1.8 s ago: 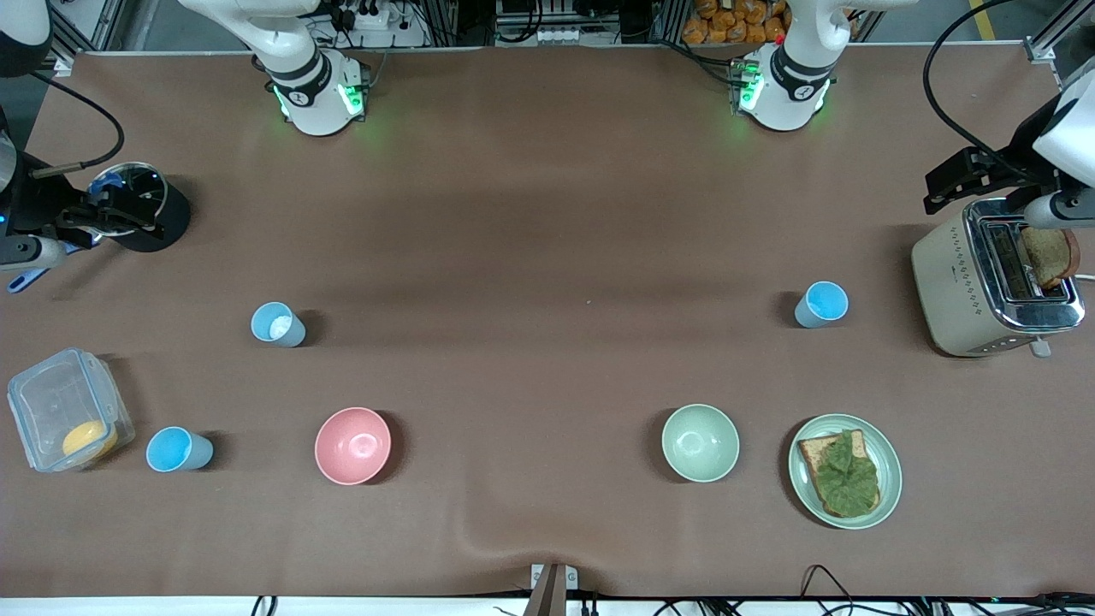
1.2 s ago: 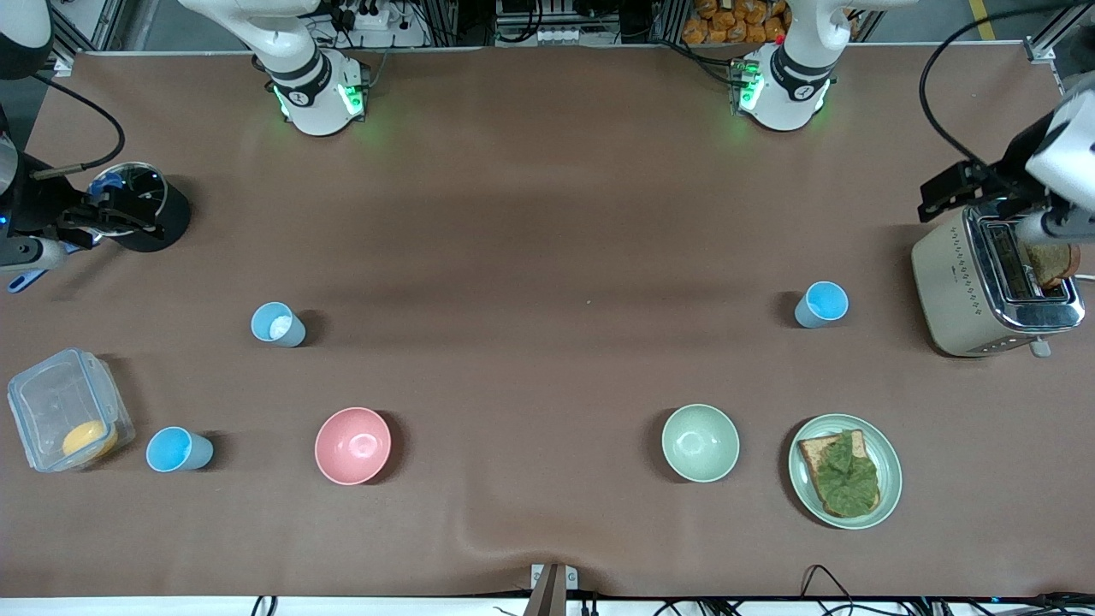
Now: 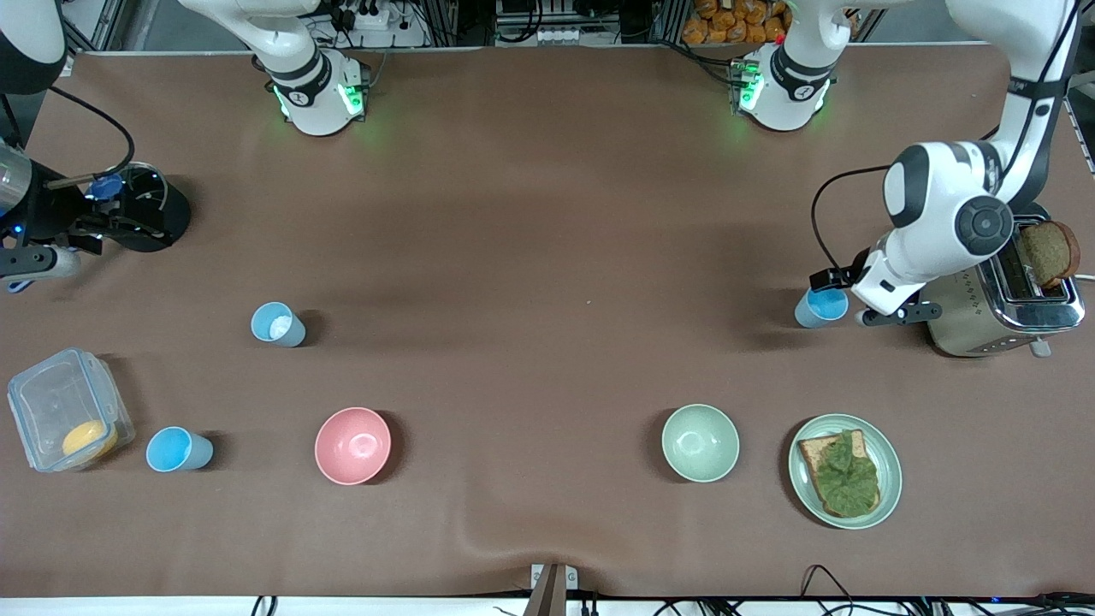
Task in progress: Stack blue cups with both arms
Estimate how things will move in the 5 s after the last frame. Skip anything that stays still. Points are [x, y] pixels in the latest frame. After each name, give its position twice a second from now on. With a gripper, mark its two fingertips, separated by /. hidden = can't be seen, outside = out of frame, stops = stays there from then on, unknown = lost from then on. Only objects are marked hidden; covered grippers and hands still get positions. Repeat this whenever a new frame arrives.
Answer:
bright blue cup: [821, 305] [821, 305] [821, 305] [821, 305] [823, 304] [831, 301] [849, 299] [850, 301] [827, 287] [826, 264] [828, 262]
robot's left gripper: [816, 289]/[862, 284] [819, 296]/[863, 289] [816, 301]/[859, 294] [821, 302]/[850, 298] [834, 303]/[836, 302] [841, 303]/[843, 303] [864, 300]/[866, 299] [875, 305]/[878, 305] [839, 292]/[842, 292] [841, 265]/[844, 265] [847, 264]/[850, 264]
robot's right gripper: [104, 248]/[168, 240] [105, 249]/[169, 241] [114, 249]/[178, 241] [137, 247]/[202, 241] [133, 248]/[198, 243] [131, 248]/[196, 243] [131, 248]/[197, 243] [159, 293]/[218, 290] [190, 335]/[240, 332] [208, 337]/[254, 333] [224, 328]/[268, 324]

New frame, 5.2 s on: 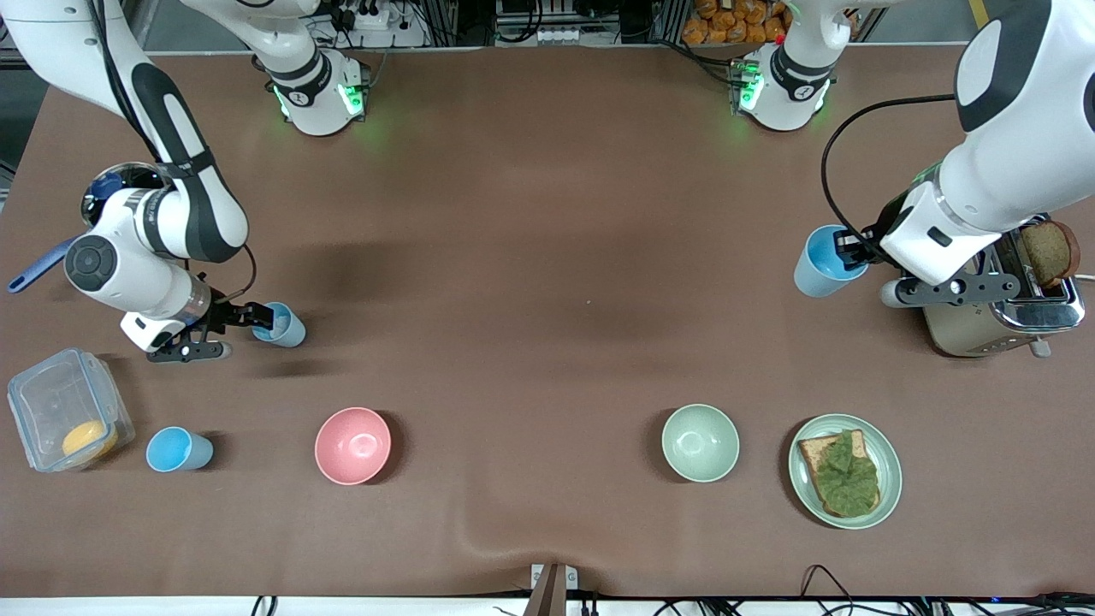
pale blue cup: [277, 323] [278, 323] [284, 323] [372, 298] [459, 274] [498, 265] [497, 271] stops
bright blue cup: [828, 262] [828, 262] [828, 262] [828, 262] [828, 262] [828, 262] [828, 262] [828, 262] [816, 258] [750, 255] [636, 256]
robot's left gripper: [847, 265]/[850, 264] [846, 265]/[850, 265] [847, 265]/[850, 265] [847, 265]/[850, 265] [847, 266]/[851, 265] [847, 265]/[851, 265] [847, 265]/[851, 265] [847, 265]/[851, 265] [840, 263]/[843, 263] [779, 250]/[782, 250] [618, 251]/[621, 250]
robot's right gripper: [223, 328]/[268, 324] [237, 327]/[266, 324] [261, 325]/[263, 325] [315, 306]/[316, 306] [446, 269]/[447, 269] [483, 262]/[484, 262] [480, 265]/[481, 265] [457, 261]/[484, 265] [371, 274]/[420, 281] [219, 285]/[273, 282] [109, 242]/[166, 237]

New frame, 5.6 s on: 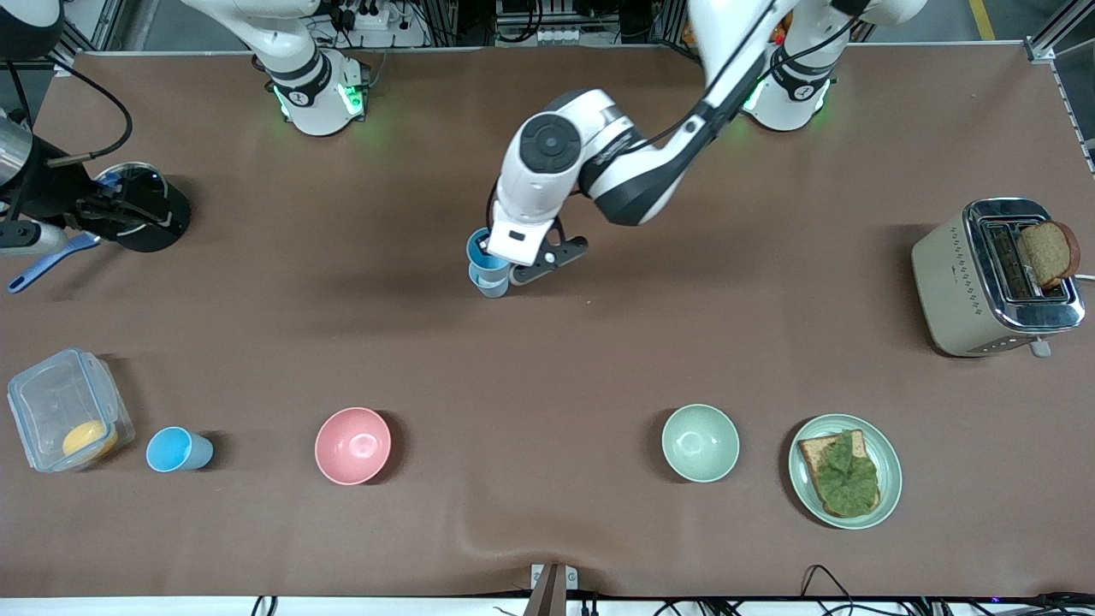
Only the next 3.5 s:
robot's left gripper: [504, 249]/[506, 248] [496, 248]/[498, 247] [497, 250]/[500, 249] [483, 264]/[506, 255] [590, 300]/[642, 273] [784, 290]/[846, 262] [922, 265]/[994, 250] [946, 227]/[1020, 217]
robot's right gripper: [119, 235]/[177, 231] [108, 259]/[168, 255] [99, 260]/[166, 256] stops

